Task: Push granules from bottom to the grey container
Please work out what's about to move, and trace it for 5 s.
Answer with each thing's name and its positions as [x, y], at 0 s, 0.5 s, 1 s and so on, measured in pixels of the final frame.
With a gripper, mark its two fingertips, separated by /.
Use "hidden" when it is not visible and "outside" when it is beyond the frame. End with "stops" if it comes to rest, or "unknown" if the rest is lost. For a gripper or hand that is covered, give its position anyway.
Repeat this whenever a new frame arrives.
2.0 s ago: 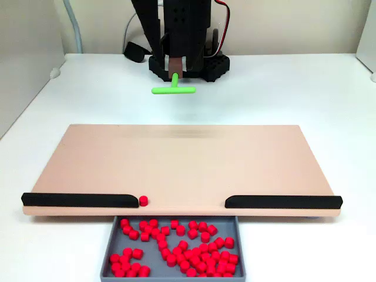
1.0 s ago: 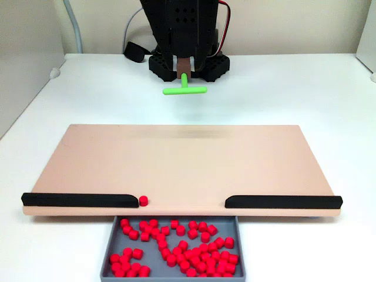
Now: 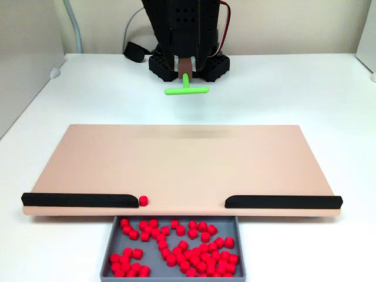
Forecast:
green T-shaped pusher: [186, 78] [188, 78] [189, 82] [177, 108] [169, 132] [167, 145] [166, 152] [166, 158] [166, 161] [165, 165] [164, 170]
black gripper: [174, 70]/[197, 70] [176, 70]/[199, 70] [176, 75]/[199, 75] [166, 99]/[190, 99] [159, 120]/[182, 120] [156, 132]/[180, 132] [156, 138]/[179, 138] [155, 144]/[179, 144] [154, 147]/[179, 147] [153, 151]/[178, 151] [152, 155]/[177, 155]

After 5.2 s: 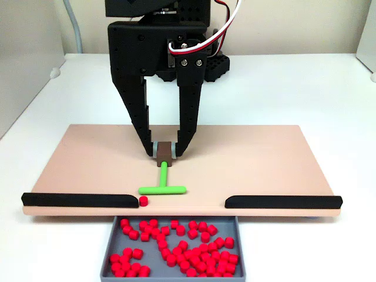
green T-shaped pusher: [163, 171] [163, 173] [163, 175] [163, 177] [165, 179] [170, 181] [172, 183] [173, 186] [174, 191] [176, 157] [180, 112]
red granule: [143, 201] [143, 201] [141, 217] [138, 233] [136, 243] stops
black gripper: [152, 156]/[177, 156] [151, 157]/[177, 157] [151, 159]/[177, 160] [151, 162]/[177, 162] [154, 163]/[180, 164] [159, 165]/[185, 165] [161, 167]/[187, 167] [161, 170]/[187, 170] [161, 174]/[188, 175] [164, 142]/[190, 143] [168, 101]/[193, 102]

